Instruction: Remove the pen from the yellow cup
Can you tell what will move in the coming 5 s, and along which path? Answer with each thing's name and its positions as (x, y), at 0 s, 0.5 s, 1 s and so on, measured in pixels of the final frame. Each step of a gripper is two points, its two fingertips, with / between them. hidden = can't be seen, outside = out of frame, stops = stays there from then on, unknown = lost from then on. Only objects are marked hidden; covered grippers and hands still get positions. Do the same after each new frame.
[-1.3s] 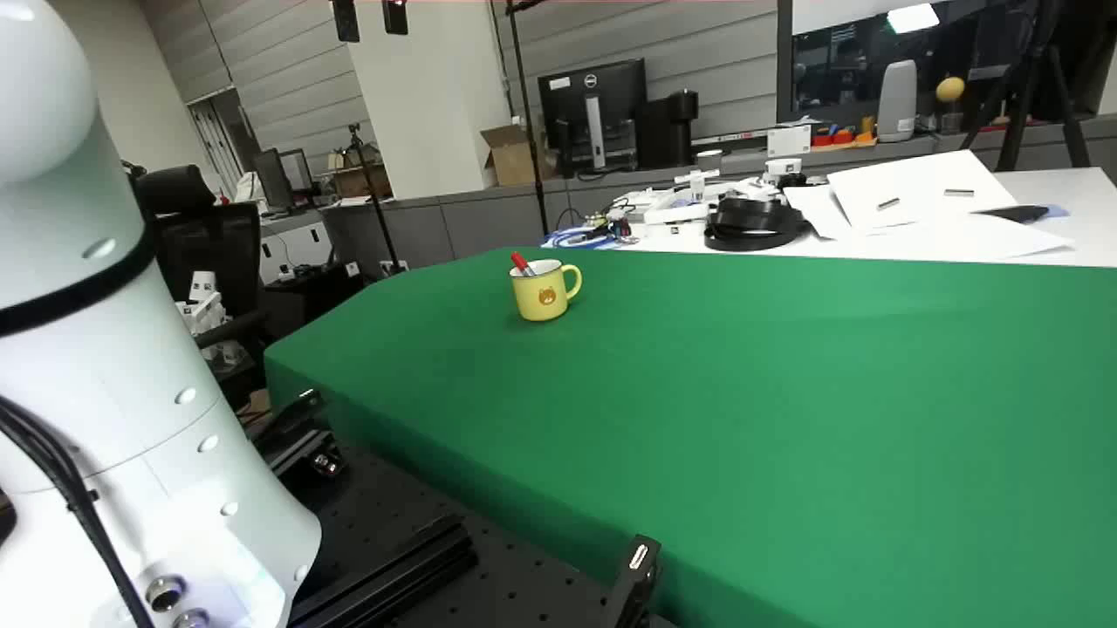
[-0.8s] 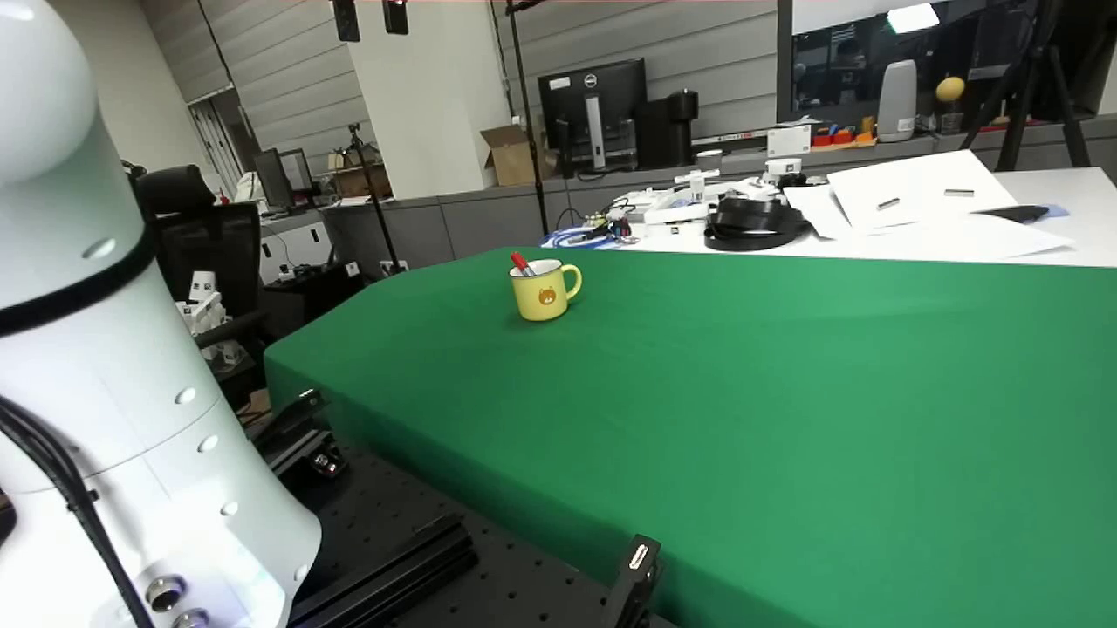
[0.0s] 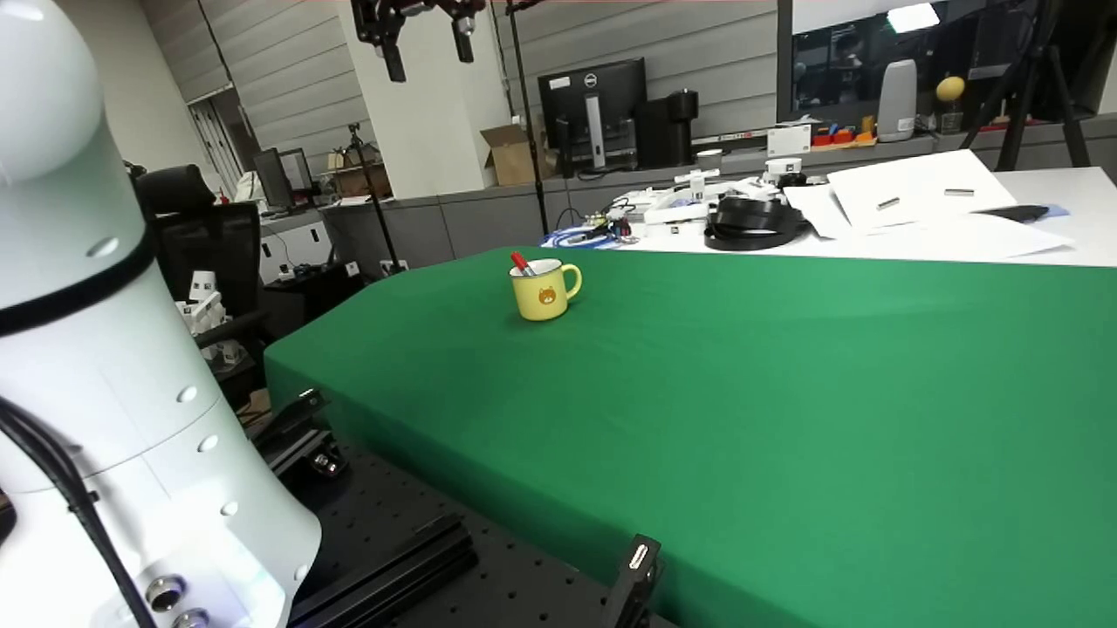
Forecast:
gripper: (466, 63)/(404, 81) (516, 122)/(460, 143) (531, 142)/(481, 164) (532, 139)/(483, 162) (535, 167)/(495, 193) (541, 206)/(507, 229) (545, 217)/(511, 238) (543, 222)/(509, 242) (538, 231)/(503, 251) (538, 235)/(503, 254) (538, 240)/(503, 259)

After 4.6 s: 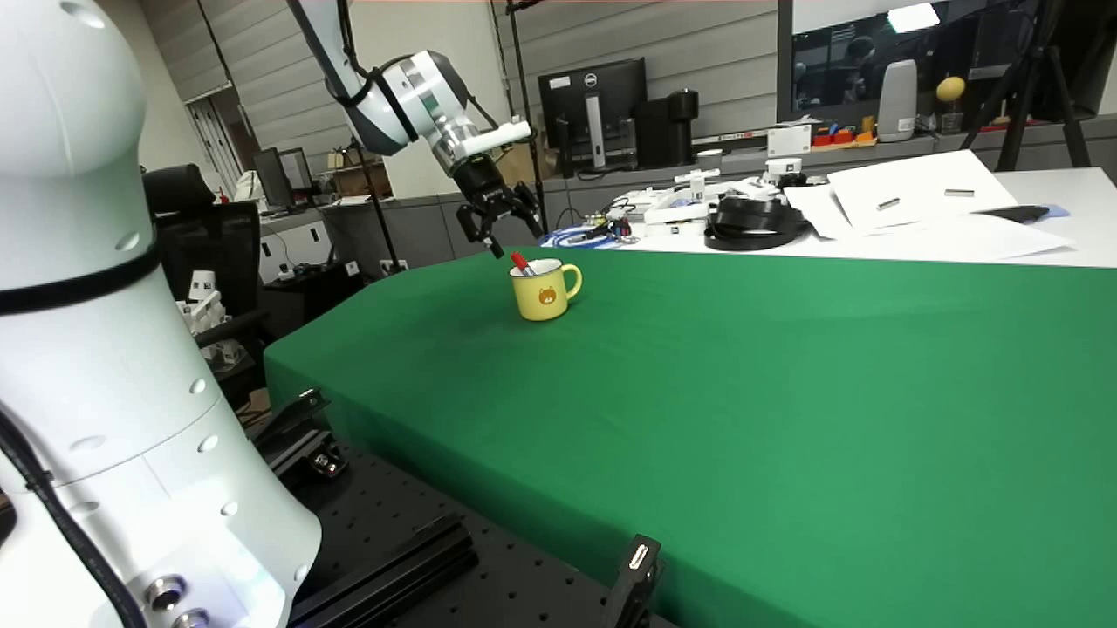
red-capped marker pen: (536, 283) (536, 283) (535, 283) (534, 283) (534, 282) (532, 255) (531, 207) (566, 193) (613, 234) (649, 291) (662, 326)
gripper: (538, 236)/(503, 255) (537, 243)/(505, 260) (532, 253)/(517, 261) (532, 256)/(507, 269) (522, 262)/(513, 267) (523, 245)/(513, 250) (517, 187)/(507, 192) (551, 177)/(541, 183) (598, 217)/(588, 223) (633, 276)/(623, 283) (651, 266)/(629, 281)

